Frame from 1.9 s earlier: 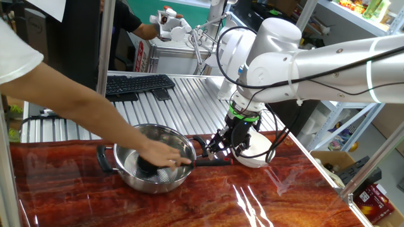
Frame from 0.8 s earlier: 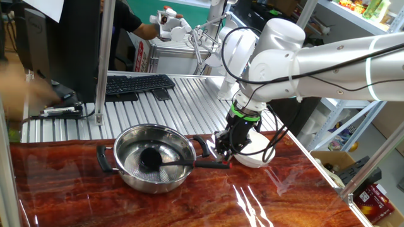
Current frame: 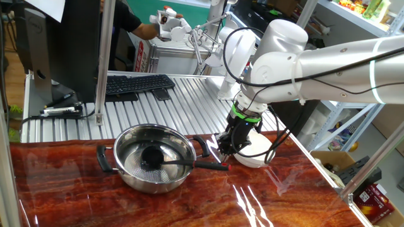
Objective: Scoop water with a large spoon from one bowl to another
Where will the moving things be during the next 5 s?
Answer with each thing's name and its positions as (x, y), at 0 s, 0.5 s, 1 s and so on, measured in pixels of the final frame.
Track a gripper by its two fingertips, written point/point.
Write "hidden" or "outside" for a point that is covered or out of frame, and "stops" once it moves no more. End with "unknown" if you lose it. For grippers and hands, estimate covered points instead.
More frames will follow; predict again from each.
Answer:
gripper: (221, 161)/(221, 161) (219, 161)/(219, 161) (219, 161)/(219, 161) (215, 160)/(222, 161) (208, 155)/(226, 155) (201, 156)/(227, 154) (198, 155)/(224, 153) (197, 157)/(222, 154) (195, 160)/(220, 157) (193, 163)/(218, 158) (192, 164)/(217, 160)

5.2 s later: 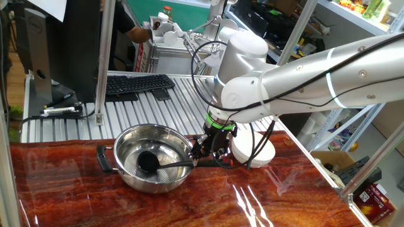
gripper: (194, 166)/(214, 162) (194, 167)/(213, 163) (191, 167)/(210, 163) (188, 166)/(208, 162) (187, 168)/(207, 163) (189, 168)/(204, 165) (189, 168)/(203, 165) (190, 168)/(200, 166) (191, 168)/(197, 167) stops

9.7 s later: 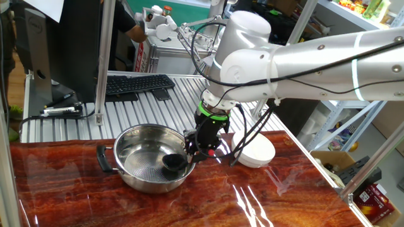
black ladle with red tip: (187, 159) (188, 157) (188, 155) (189, 154) (189, 152) (190, 150) (191, 149) (191, 149) (191, 147) (192, 146) (194, 143)
gripper: (189, 163)/(195, 163) (189, 161)/(195, 161) (189, 156)/(195, 157) (190, 155)/(196, 156) (191, 154)/(197, 155) (192, 152)/(198, 153) (193, 151)/(199, 152) (193, 150)/(199, 151) (193, 149)/(200, 150) (193, 147)/(199, 148) (193, 144)/(199, 146)

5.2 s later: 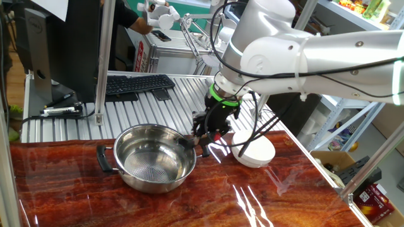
black ladle with red tip: (196, 141) (196, 139) (198, 137) (200, 136) (203, 136) (205, 134) (208, 131) (210, 129) (215, 126) (220, 124) (225, 124)
gripper: (195, 145)/(201, 146) (196, 142)/(202, 143) (198, 140)/(204, 141) (201, 137)/(207, 138) (203, 136)/(209, 137) (205, 134)/(211, 135) (208, 132)/(214, 133) (211, 129)/(217, 130) (216, 127)/(221, 128) (221, 124)/(226, 125) (226, 123)/(231, 124)

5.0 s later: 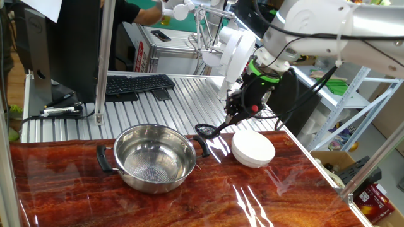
black ladle with red tip: (225, 124) (231, 123) (236, 123) (240, 123) (244, 124) (247, 124) (249, 125) (251, 125) (254, 126) (258, 127) (259, 129)
gripper: (226, 123)/(232, 124) (232, 122)/(238, 123) (238, 122)/(243, 123) (242, 122)/(247, 123) (247, 124)/(252, 125) (250, 125)/(255, 125) (252, 125)/(256, 126) (254, 126)/(258, 127) (258, 126)/(263, 127) (260, 128)/(265, 129) (261, 129)/(266, 130)

